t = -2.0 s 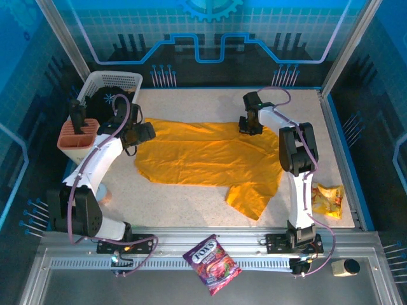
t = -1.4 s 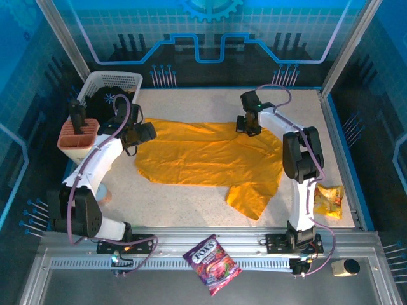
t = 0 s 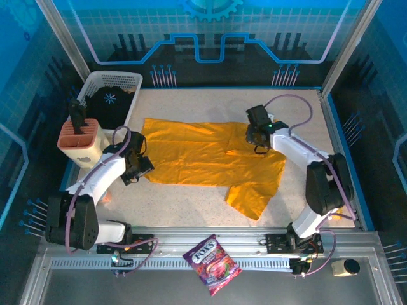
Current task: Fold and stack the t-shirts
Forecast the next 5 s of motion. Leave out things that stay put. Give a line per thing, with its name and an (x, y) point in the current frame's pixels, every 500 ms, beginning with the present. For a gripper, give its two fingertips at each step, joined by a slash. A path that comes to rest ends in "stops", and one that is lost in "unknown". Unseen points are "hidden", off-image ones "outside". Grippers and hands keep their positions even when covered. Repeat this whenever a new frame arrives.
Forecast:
robot's left gripper: (132, 178)/(147, 170) (130, 184)/(139, 176) (133, 180)/(141, 173) (134, 177)/(143, 170) (137, 173)/(138, 172) (136, 169)/(136, 169) (138, 172)/(138, 172) (138, 170)/(138, 170) (137, 168)/(137, 168) (135, 173)/(135, 173) (129, 170)/(130, 170)
robot's right gripper: (252, 136)/(258, 138) (270, 138)/(275, 140) (271, 138)/(276, 140) (271, 137)/(276, 139) (267, 135)/(276, 137) (253, 169)/(260, 153) (264, 226)/(259, 213) (257, 225)/(254, 213) (254, 213)/(254, 213) (256, 191)/(256, 191) (258, 156)/(258, 155)

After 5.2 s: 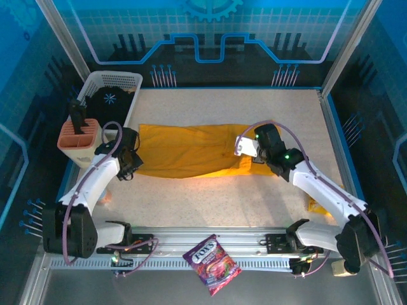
robot's left gripper: (130, 169)/(130, 169) (135, 160)/(135, 160) (136, 159)/(136, 158) (131, 161)/(137, 158) (120, 154)/(141, 144) (122, 146)/(144, 136) (121, 146)/(144, 135) (122, 146)/(144, 136) (127, 148)/(150, 139) (142, 138)/(159, 136) (146, 145)/(161, 144)
robot's right gripper: (257, 143)/(257, 142) (252, 127)/(252, 126) (252, 125)/(253, 125) (252, 125)/(255, 122) (251, 123)/(261, 123) (242, 144)/(250, 148) (238, 145)/(242, 147) (234, 130)/(235, 130) (226, 128)/(232, 130) (243, 135)/(247, 137) (262, 158)/(263, 159)

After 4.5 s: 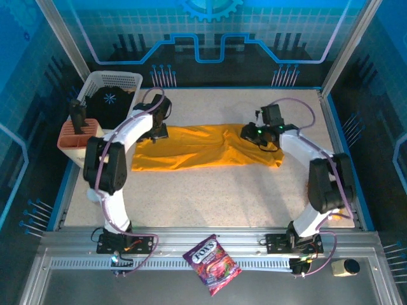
orange t-shirt: (208, 146) (209, 145) (210, 145) (209, 150) (209, 153) (208, 155) (212, 155) (222, 152) stops
robot's left gripper: (142, 139)/(159, 136) (146, 145)/(161, 144) (151, 158)/(166, 158) (168, 178)/(185, 178) (164, 158)/(180, 155) (167, 168)/(179, 166) (187, 182)/(199, 181) (206, 191)/(218, 189) (196, 178)/(217, 177) (180, 123)/(205, 136) (191, 175)/(190, 203)
robot's right gripper: (242, 135)/(246, 137) (262, 158)/(263, 158) (265, 139)/(265, 139) (261, 104)/(261, 104) (258, 129)/(258, 129) (245, 143)/(245, 143) (237, 125)/(237, 125) (232, 122)/(233, 123) (235, 119)/(235, 119) (248, 125)/(264, 107) (253, 212)/(252, 190)

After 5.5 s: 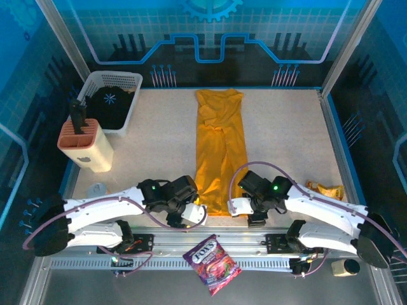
orange t-shirt: (221, 154) (221, 155) (221, 156) (221, 156) (221, 149) (221, 138) (221, 135) stops
robot's left gripper: (196, 205)/(188, 225) (201, 203)/(194, 220) (198, 208)/(193, 218) (197, 208)/(197, 208) (194, 198)/(194, 198) (194, 156)/(194, 156) (201, 138)/(201, 138) (199, 137)/(199, 137) (200, 129)/(201, 133) (192, 99)/(204, 118) (196, 147)/(197, 170)
robot's right gripper: (249, 222)/(246, 205) (248, 220)/(246, 205) (247, 218)/(246, 209) (246, 211)/(246, 211) (249, 201)/(249, 201) (245, 153)/(246, 152) (242, 136)/(242, 135) (241, 136)/(241, 135) (240, 135)/(242, 133) (237, 115)/(248, 106) (244, 161)/(248, 144)

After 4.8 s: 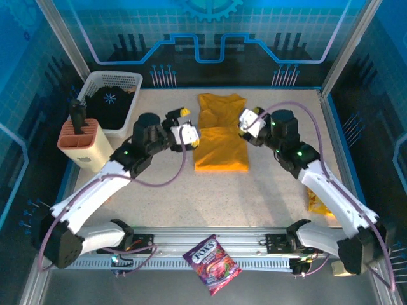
orange t-shirt: (221, 133) (221, 133) (221, 133) (221, 133) (221, 136) (222, 142) (220, 157) (220, 161) (219, 158) (220, 153) (220, 149)
robot's left gripper: (190, 114)/(198, 136) (200, 166)/(197, 185) (202, 161)/(199, 178) (203, 160)/(200, 174) (202, 166)/(202, 166) (202, 171)/(202, 171) (197, 182)/(197, 182) (195, 170)/(195, 171) (200, 135)/(200, 136) (204, 133)/(204, 133) (201, 122)/(205, 132)
robot's right gripper: (242, 127)/(252, 113) (244, 178)/(244, 163) (239, 176)/(238, 162) (239, 174)/(238, 162) (238, 169)/(238, 166) (240, 172)/(240, 171) (242, 186)/(242, 185) (243, 171)/(243, 170) (240, 145)/(241, 144) (239, 139)/(239, 139) (237, 134)/(242, 126)

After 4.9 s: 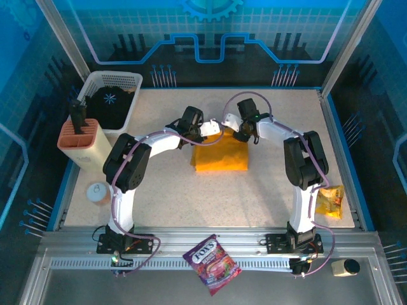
orange t-shirt: (220, 149) (220, 149) (220, 149) (220, 149) (220, 147) (218, 135) (218, 116) (219, 109) stops
robot's left gripper: (202, 127)/(204, 134) (182, 99)/(195, 115) (157, 107)/(176, 111) (179, 156)/(193, 157) (189, 161)/(199, 161) (191, 146)/(196, 146) (191, 123)/(196, 123) (188, 120)/(196, 120) (179, 105)/(194, 106) (141, 76)/(167, 77) (127, 134)/(152, 133)
robot's right gripper: (237, 136)/(240, 130) (249, 114)/(261, 106) (265, 129)/(277, 129) (248, 155)/(258, 156) (243, 160)/(248, 161) (239, 147)/(240, 147) (238, 126)/(239, 126) (239, 118)/(239, 118) (239, 117)/(245, 119) (256, 103)/(266, 104) (269, 144)/(283, 144)

